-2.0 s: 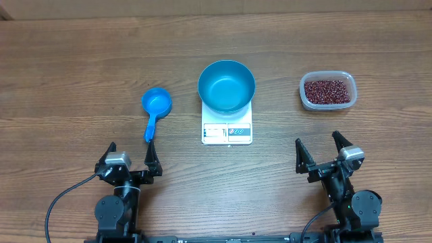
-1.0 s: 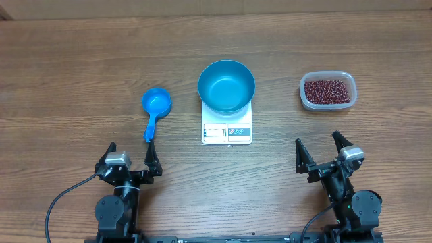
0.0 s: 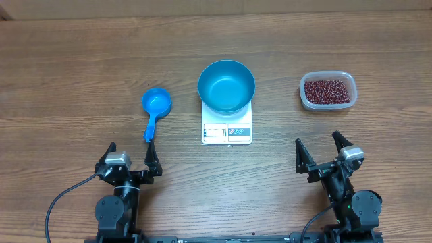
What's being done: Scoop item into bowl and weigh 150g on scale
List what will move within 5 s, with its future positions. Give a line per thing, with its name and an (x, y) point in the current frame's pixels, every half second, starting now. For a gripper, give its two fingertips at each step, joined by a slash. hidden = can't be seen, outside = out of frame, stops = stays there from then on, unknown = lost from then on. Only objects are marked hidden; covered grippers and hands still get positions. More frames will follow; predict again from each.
robot's left gripper: (116, 144)/(151, 141) (116, 144)/(151, 141) (116, 144)/(151, 141) (116, 144)/(151, 141) (116, 144)/(151, 141) (114, 143)/(149, 140) (107, 156)/(147, 151) (123, 107)/(150, 101) (133, 120)/(161, 116) (149, 125)/(171, 126) (151, 128)/(172, 128)

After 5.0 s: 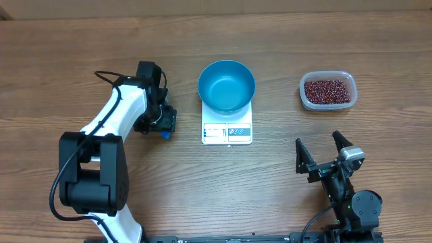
blue measuring scoop: (155, 109) (155, 108) (155, 107) (155, 106) (155, 106) (155, 105) (155, 105) (151, 95) (142, 64) (167, 64) (180, 66)
robot's left gripper: (152, 129)/(173, 129) (152, 121)/(169, 119) (147, 119)/(175, 111) (156, 118)/(170, 114) (155, 117)/(165, 114) (156, 118)/(165, 115) (157, 118)/(164, 115) (160, 116)/(163, 115) (149, 79)/(151, 76) (171, 78)/(173, 75) (183, 80)/(185, 77)

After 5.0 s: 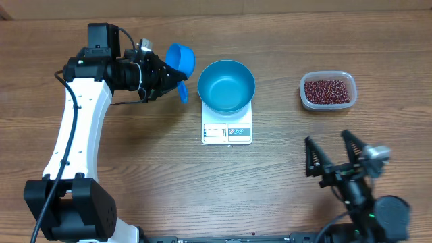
blue measuring scoop: (181, 66) (205, 71) (216, 72) (227, 72) (236, 73) (237, 75) (238, 75) (252, 73) (277, 70) (336, 75) (343, 81)
robot's left gripper: (183, 80)/(185, 77) (205, 85)/(206, 82) (232, 86)/(234, 83) (239, 90)/(242, 87) (240, 87)/(242, 83) (242, 87)/(244, 84) (242, 87)/(243, 84) (241, 87)/(243, 83) (219, 81)/(240, 74) (188, 89)/(212, 95) (198, 111)/(223, 123)
robot's right gripper: (309, 137)/(343, 130) (295, 113)/(314, 105) (250, 108)/(265, 109) (231, 96)/(243, 99) (237, 92)/(243, 95) (239, 94)/(240, 94) (240, 94)/(240, 94) (240, 92)/(240, 92) (283, 83)/(283, 83) (341, 75)/(341, 75) (346, 80)/(346, 80)

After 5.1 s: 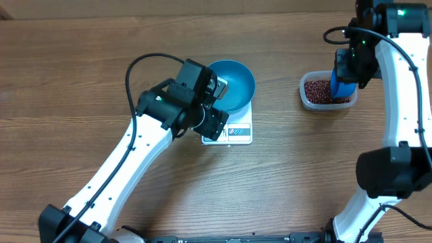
robot's left gripper: (199, 113)/(223, 125) (237, 128)/(237, 128) (238, 128)/(238, 128) (237, 129)/(238, 129) (235, 129)/(235, 129) (233, 131)/(233, 131) stops

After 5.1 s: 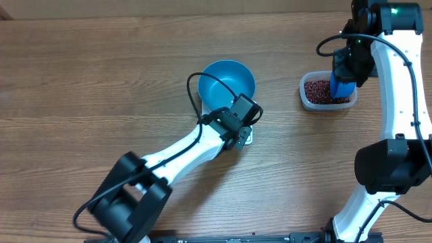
robot's left gripper: (233, 128)/(233, 128) (221, 132)/(221, 133) (211, 145)/(212, 145) (228, 124)/(228, 124) (233, 130)/(233, 130) (231, 128)/(231, 128) (231, 130)/(231, 130) (231, 131)/(232, 131) (231, 131)/(231, 131) (234, 132)/(234, 132) (233, 113)/(233, 113)

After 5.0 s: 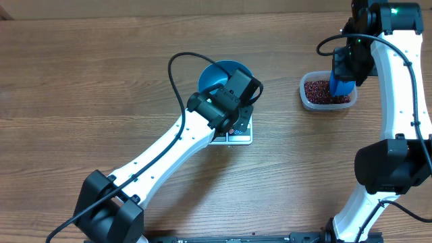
blue measuring scoop: (343, 80) (343, 80) (343, 82) (343, 84) (342, 86) (342, 87) (342, 88) (342, 89) (342, 90) stops
robot's left gripper: (233, 113)/(233, 113) (213, 130)/(213, 130) (210, 119)/(223, 121) (213, 93)/(231, 96) (212, 93)/(231, 97) (212, 93)/(231, 97) (212, 93)/(231, 97) (211, 93)/(232, 97) (206, 93)/(231, 97) stops
robot's right gripper: (345, 79)/(345, 79) (345, 79)/(345, 79) (341, 80)/(341, 80) (341, 82)/(341, 82) (346, 86)/(346, 86) (341, 89)/(341, 89) (334, 89)/(347, 89) (332, 80)/(355, 83) (330, 85)/(349, 89) (331, 86)/(345, 89) (335, 88)/(338, 88)

